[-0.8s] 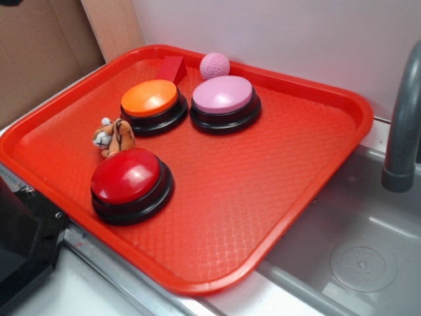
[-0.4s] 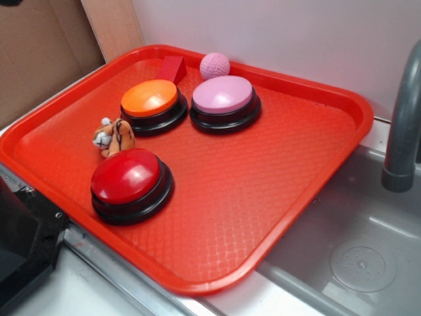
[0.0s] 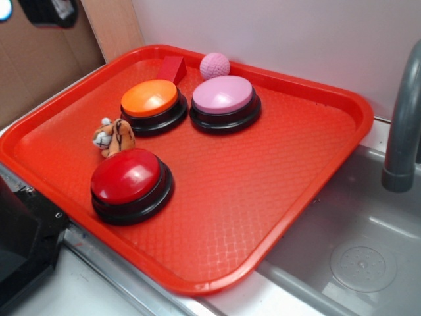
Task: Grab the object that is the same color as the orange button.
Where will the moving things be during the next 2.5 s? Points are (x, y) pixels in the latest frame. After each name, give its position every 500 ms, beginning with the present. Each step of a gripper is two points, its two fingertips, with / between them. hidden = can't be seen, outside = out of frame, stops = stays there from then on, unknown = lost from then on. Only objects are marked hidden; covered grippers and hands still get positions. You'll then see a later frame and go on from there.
small orange plush tiger: (115, 138) (115, 138) (115, 138) (111, 140) stops
robot's right gripper: (8, 30)/(61, 34) (57, 90)/(114, 80) (81, 123)/(132, 115) (86, 139)/(135, 132) (91, 147)/(133, 141) (99, 140)/(132, 136)

